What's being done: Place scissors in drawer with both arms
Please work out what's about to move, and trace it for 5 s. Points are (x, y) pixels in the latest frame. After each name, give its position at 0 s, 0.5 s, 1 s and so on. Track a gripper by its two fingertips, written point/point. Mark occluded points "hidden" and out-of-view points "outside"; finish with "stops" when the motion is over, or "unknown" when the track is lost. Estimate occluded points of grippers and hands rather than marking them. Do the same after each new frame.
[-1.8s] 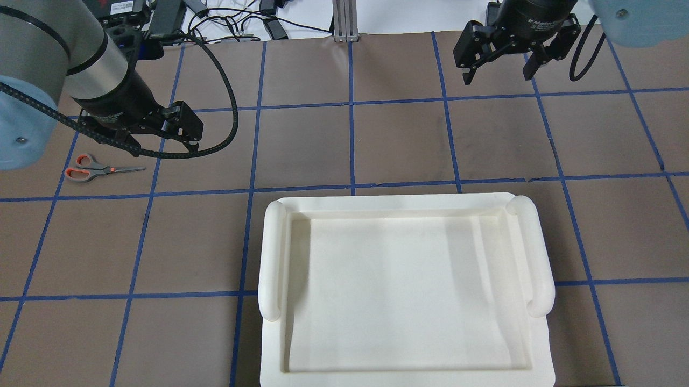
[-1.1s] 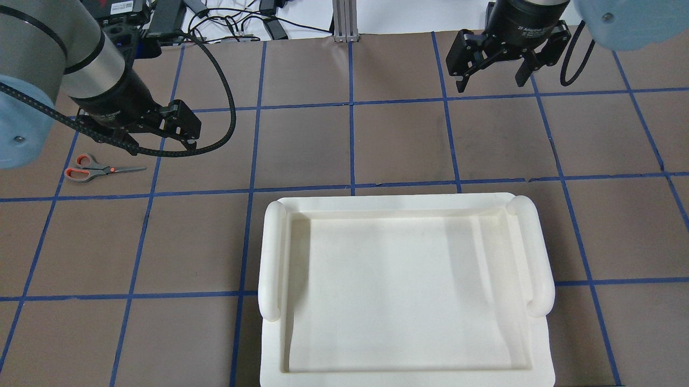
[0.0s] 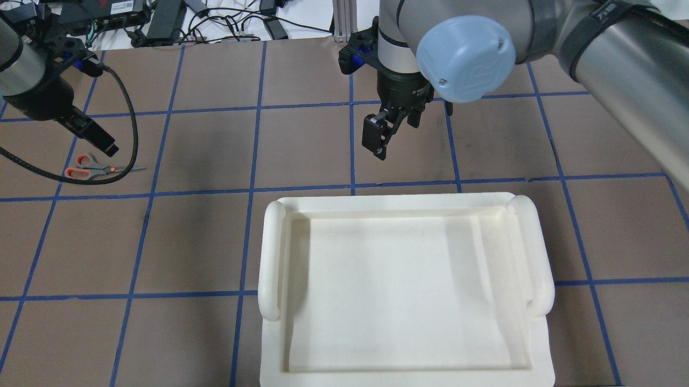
orange-handled scissors: (99, 169) (99, 169) (99, 169) (99, 169) (99, 169) (99, 169) (99, 169) (99, 169) (99, 167) (101, 159) (96, 148)
robot's left gripper: (83, 132)/(115, 153) (84, 132)/(100, 160) (88, 142)/(92, 173) (102, 146)/(98, 177) (111, 149)/(103, 179) (108, 155)/(100, 184) (105, 160)/(97, 187) (107, 162)/(100, 186) (106, 166)/(103, 178) (108, 157)/(105, 168) (103, 145)/(99, 156)
robot's right gripper: (382, 156)/(413, 127) (385, 162)/(403, 128) (390, 166)/(401, 130) (395, 185)/(401, 150) (394, 182)/(391, 147) (388, 191)/(384, 157) (388, 202)/(383, 169) (391, 214)/(386, 181) stops

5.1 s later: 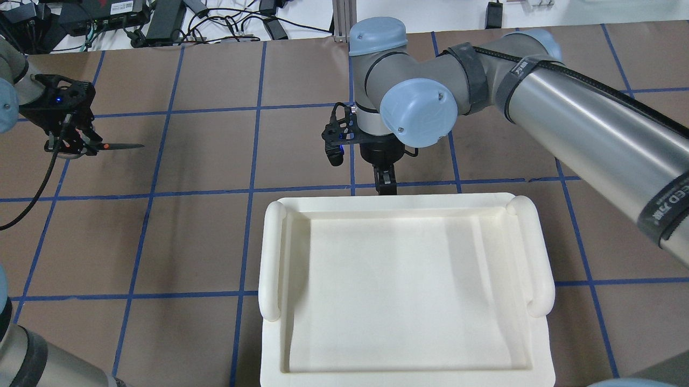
orange-handled scissors: (94, 145) (95, 143) (95, 143) (95, 144) (96, 144) (97, 144) (98, 144) (99, 144) (109, 136) (140, 129) (203, 126)
wooden drawer with white handle: hidden hidden hidden (380, 231) (380, 217) (381, 197) (381, 189) stops
robot's left gripper: (101, 143)/(96, 155) (102, 141)/(97, 152) (102, 141)/(96, 153) (102, 142)/(97, 154) (103, 142)/(98, 154) (105, 143)/(100, 155) (106, 143)/(101, 154) (108, 142)/(102, 154) (118, 133)/(112, 145) (148, 126)/(141, 138) (208, 119)/(202, 131)
robot's right gripper: (388, 217)/(384, 185) (388, 218)/(383, 186) (384, 210)/(379, 177) (379, 194)/(373, 160) (381, 178)/(375, 143) (381, 151)/(375, 117) (382, 142)/(377, 108) (380, 139)/(376, 106) (380, 136)/(376, 103) (392, 119)/(390, 82) (434, 105)/(434, 66)

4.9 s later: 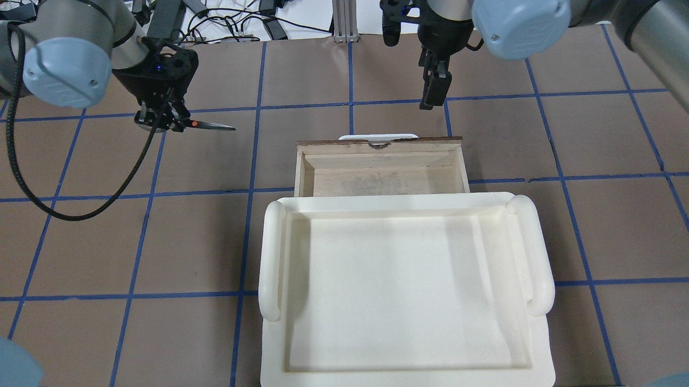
orange-handled scissors: (181, 123) (266, 134) (303, 152) (334, 171) (352, 186) (351, 191) stops
robot's left gripper: (190, 119)/(184, 131) (269, 128)/(264, 141) (325, 149)/(321, 163) (350, 168)/(346, 182) (357, 182)/(353, 196) (357, 187)/(353, 201) (358, 172)/(356, 199) (337, 131)/(358, 168) (287, 107)/(330, 127) (200, 95)/(250, 100) (140, 105)/(192, 103)
robot's right gripper: (425, 107)/(425, 67) (447, 102)/(451, 62) (458, 96)/(471, 57) (467, 90)/(492, 56) (467, 86)/(501, 57) (463, 83)/(504, 61) (470, 80)/(517, 63) (471, 79)/(522, 66) (466, 76)/(519, 67) (460, 75)/(514, 70) (462, 81)/(516, 77)

